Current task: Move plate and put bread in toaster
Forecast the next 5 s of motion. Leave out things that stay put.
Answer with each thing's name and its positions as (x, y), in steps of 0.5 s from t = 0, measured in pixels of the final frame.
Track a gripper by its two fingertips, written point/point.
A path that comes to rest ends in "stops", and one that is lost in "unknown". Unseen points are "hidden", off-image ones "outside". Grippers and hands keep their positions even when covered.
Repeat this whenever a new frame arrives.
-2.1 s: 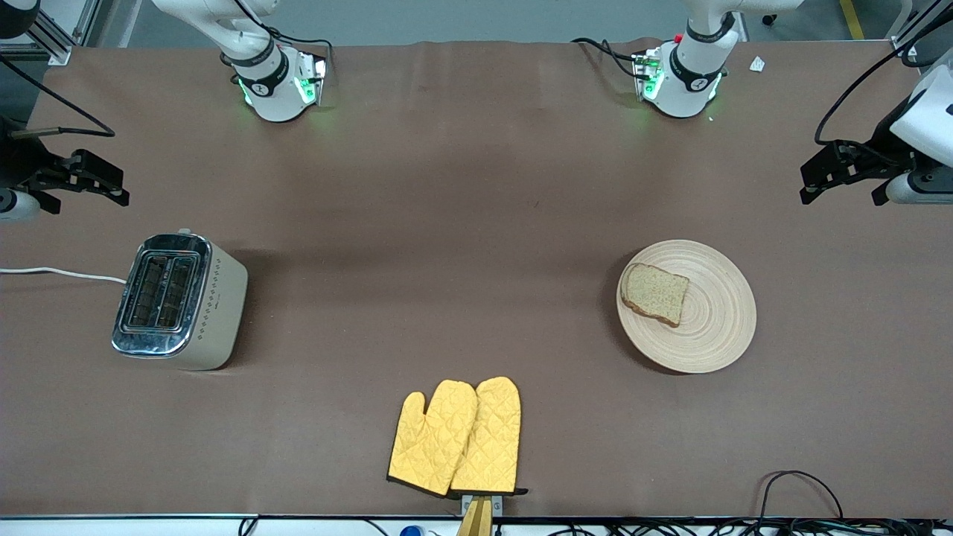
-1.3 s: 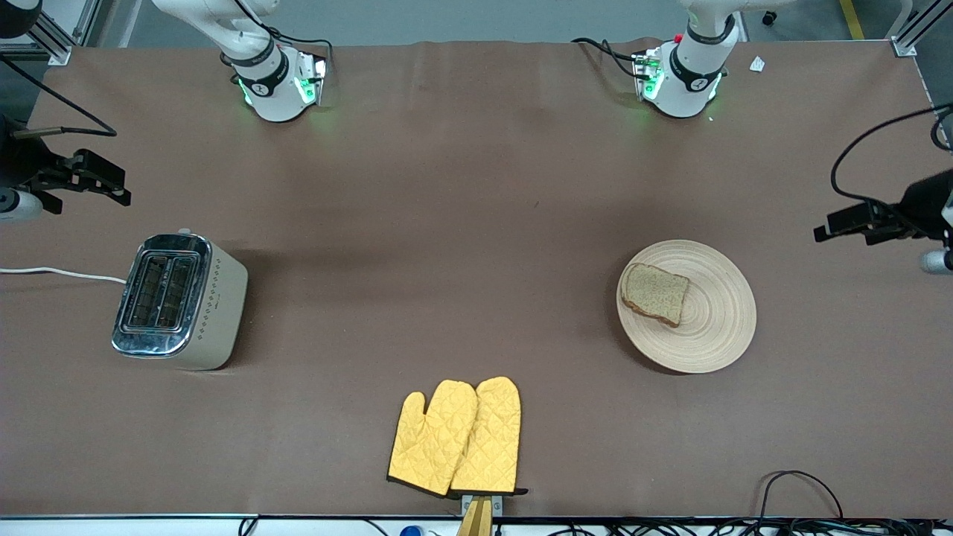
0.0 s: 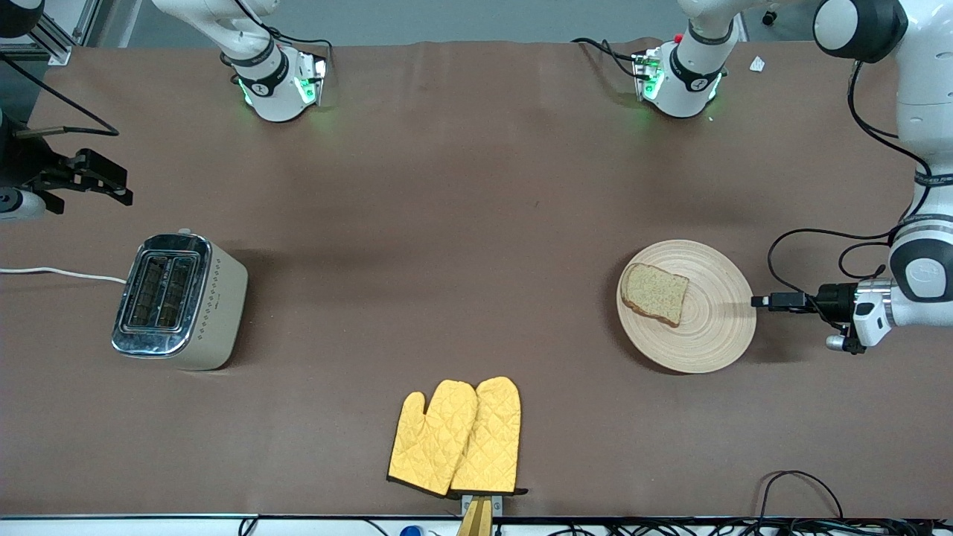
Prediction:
round wooden plate: (686, 307) (686, 307) (677, 305) (646, 303) (573, 310) (470, 320) (420, 313) (383, 302) (374, 300) stops
slice of bread: (655, 293) (655, 293) (646, 291) (615, 289) (543, 296) (441, 309) (391, 304) (355, 296) stops
robot's left gripper: (752, 302)/(768, 306) (736, 304)/(748, 309) (734, 308)/(736, 309) (706, 307)/(707, 308) (637, 321)/(637, 322) (531, 325)/(533, 326) (456, 298)/(458, 298) (429, 288)/(431, 289) (424, 295)/(437, 298) (458, 320)/(484, 324) (550, 328)/(579, 333)
robot's right gripper: (66, 208)/(129, 200) (66, 208)/(129, 200) (66, 208)/(129, 200) (67, 208)/(131, 200) (66, 208)/(129, 200) (64, 208)/(127, 200) (33, 205)/(99, 200) outside/(48, 194) outside/(54, 194) (44, 220)/(103, 215) (146, 277)/(190, 276)

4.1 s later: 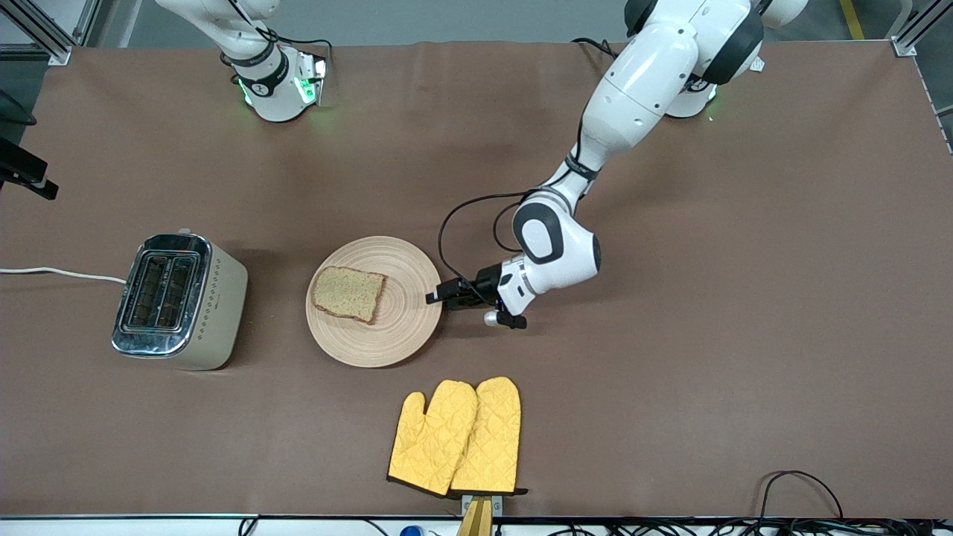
robot's left gripper: (427, 299)/(443, 303) (469, 323)/(496, 327) (579, 328)/(609, 334) (673, 303)/(714, 315) (740, 256)/(794, 271) (788, 245)/(849, 257) (826, 243)/(889, 252) (812, 225)/(882, 234) (804, 205)/(874, 211) (798, 207)/(862, 213) (795, 213)/(859, 219)
robot's right gripper: outside/(54, 194) (73, 232)/(127, 226) (170, 286)/(215, 288) (256, 302)/(300, 308) (282, 288)/(322, 294) (287, 283)/(322, 290) (294, 283)/(323, 288) (302, 282)/(326, 287) (306, 282)/(324, 286) (311, 283)/(323, 286) (317, 284)/(318, 284)

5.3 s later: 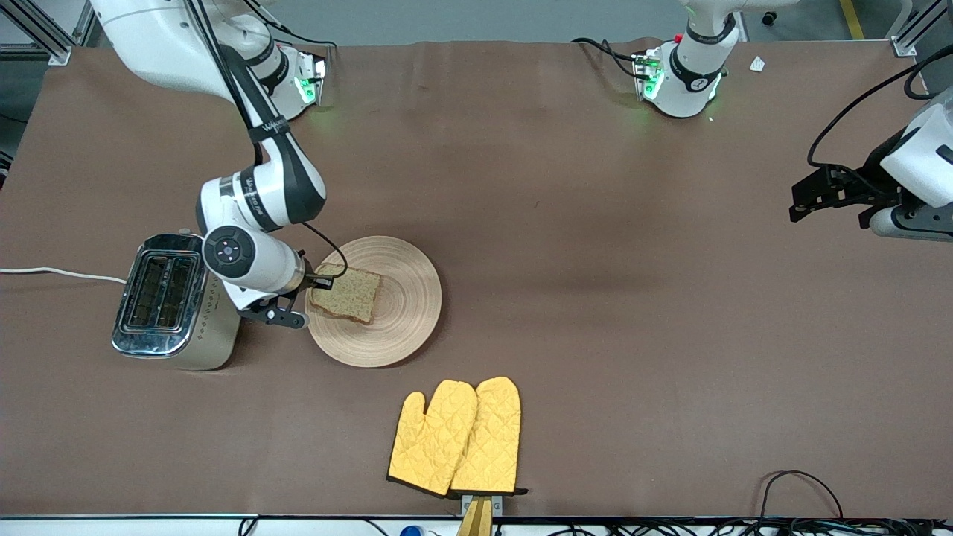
slice of bread: (344, 295) (296, 293) (230, 291) (189, 290) (155, 287) hidden hidden hidden hidden hidden hidden
robot's right gripper: (313, 282)/(314, 282) (264, 281)/(265, 281) (192, 276)/(193, 276) (151, 267)/(153, 267) (100, 266)/(102, 266) (97, 265)/(99, 265) (115, 270)/(117, 270) (131, 283)/(132, 283) (132, 289)/(134, 289) (130, 291)/(131, 291) (138, 289)/(140, 289)

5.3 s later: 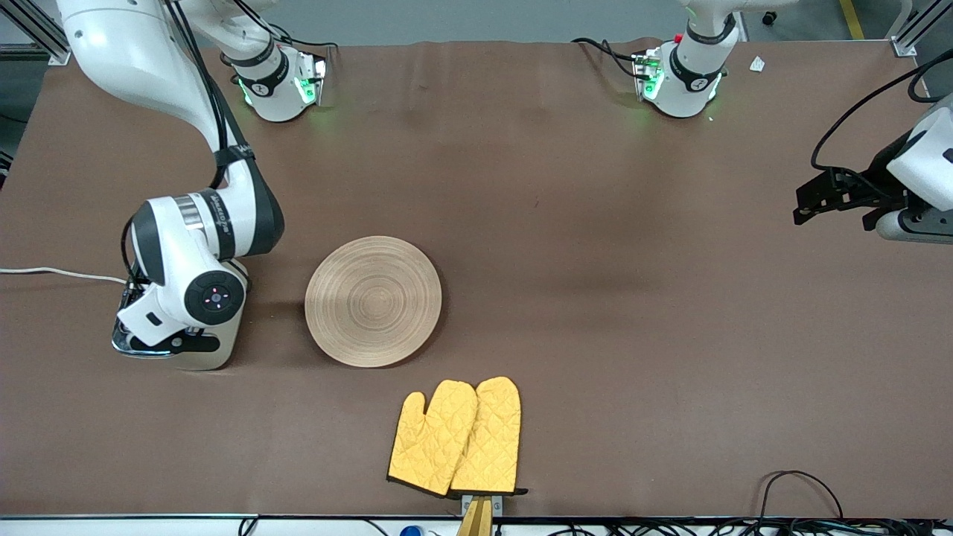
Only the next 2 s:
robot's right gripper: (161, 287)/(163, 287) (153, 291)/(182, 294) (127, 273)/(189, 280) (107, 216)/(171, 224) (51, 177)/(110, 185)

